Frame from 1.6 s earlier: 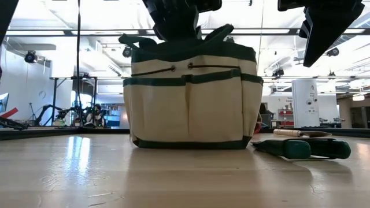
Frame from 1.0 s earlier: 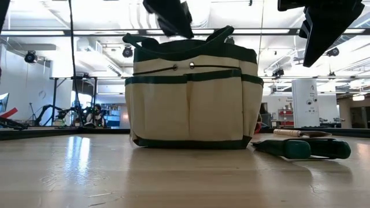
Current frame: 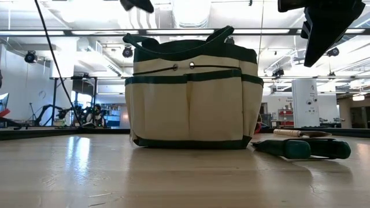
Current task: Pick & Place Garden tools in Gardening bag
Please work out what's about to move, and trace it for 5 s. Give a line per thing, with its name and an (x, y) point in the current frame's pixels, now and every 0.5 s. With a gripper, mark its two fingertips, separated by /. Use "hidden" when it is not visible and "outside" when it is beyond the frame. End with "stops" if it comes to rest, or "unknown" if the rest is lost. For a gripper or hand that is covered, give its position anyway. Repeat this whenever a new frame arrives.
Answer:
robot's left gripper: (153, 15)/(153, 13) (163, 64)/(164, 61) (168, 90)/(169, 88) (163, 105)/(162, 105) (158, 117)/(159, 118) (167, 117)/(168, 116) (166, 121)/(168, 122) (160, 132)/(161, 132) (157, 138)/(158, 139) (158, 138)/(158, 138) (151, 128)/(151, 128)
robot's right gripper: (307, 65)/(306, 65) (309, 65)/(308, 66) (301, 67)/(302, 68) (292, 59)/(293, 60) (284, 53)/(285, 54) (276, 53)/(278, 54) (276, 52)/(277, 53) (277, 52)/(279, 53) (273, 50)/(274, 52) (270, 49)/(271, 50) (270, 49)/(270, 50)

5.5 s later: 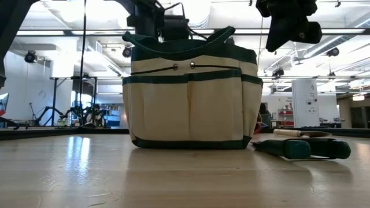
hand rake with wooden handle: hidden hidden (168, 36) (177, 8) (179, 2) (189, 2) (196, 12) (196, 29) (193, 51) hidden hidden
robot's left gripper: (153, 103)/(153, 102) (152, 75)/(151, 74) (164, 38)/(164, 36) (174, 16)/(173, 12) outside (195, 6)/(194, 0) (196, 21)/(195, 16) (187, 38)/(185, 33) (182, 59)/(180, 56) (182, 67)/(180, 64) (182, 86)/(180, 83)

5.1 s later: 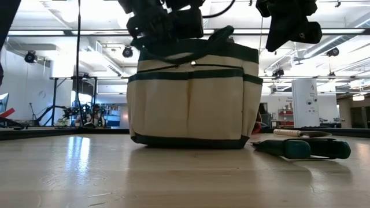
robot's left gripper: (182, 90)/(180, 88) (179, 102)/(177, 101) (182, 100)/(178, 96) (183, 93)/(181, 90) (181, 86)/(179, 82) (183, 73)/(182, 70) (178, 40)/(178, 40) outside outside outside outside

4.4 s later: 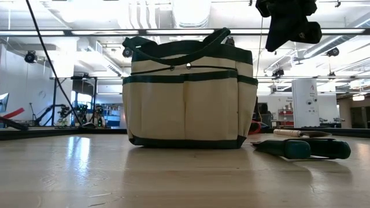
green spray bottle: hidden hidden hidden hidden hidden (0, 111) (2, 108) (5, 104) (8, 99) (23, 74) (45, 35)
robot's left gripper: outside outside outside outside outside outside outside outside outside outside (55, 37)/(56, 19)

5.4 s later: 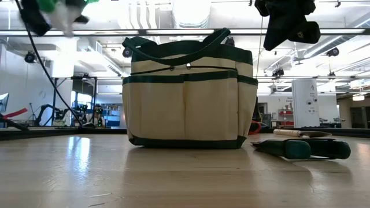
beige and green gardening bag: (190, 94) (190, 94) (190, 94) (190, 94) (190, 94) (190, 94) (190, 94) (190, 94) (188, 95) (184, 95) (181, 96)
green spray bottle: (64, 3) (100, 0) (136, 0) (160, 6) (170, 15) (169, 23) (165, 32) (163, 41) (159, 49) (155, 57) (152, 64)
robot's left gripper: (88, 18)/(86, 4) outside outside/(141, 2) outside/(152, 8) outside/(159, 5) (164, 17)/(154, 24) (164, 14)/(154, 22) (167, 29)/(157, 36) (167, 30)/(157, 37) (160, 44)/(150, 49) (164, 41)/(154, 48)
robot's right gripper: (266, 48)/(267, 49) (265, 48)/(266, 49) (265, 48)/(266, 49) (264, 49)/(264, 50) (260, 50)/(261, 51) (259, 50)/(260, 51) stops

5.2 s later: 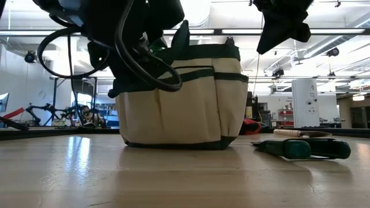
robot's left gripper: (165, 45)/(154, 51) (167, 44)/(153, 53) (168, 43)/(153, 53) (160, 48)/(144, 57) (156, 46)/(139, 56) (158, 25)/(140, 39) outside/(131, 8) outside outside (109, 1)/outside (107, 13)/outside
robot's right gripper: (259, 52)/(259, 53) (259, 53)/(259, 53) (259, 53)/(259, 53) (259, 53)/(260, 53) (259, 53)/(259, 53) (259, 53)/(260, 53) (259, 53)/(259, 53) (255, 50)/(256, 51) (258, 55)/(258, 55) (261, 68)/(261, 67) (250, 73)/(251, 71)

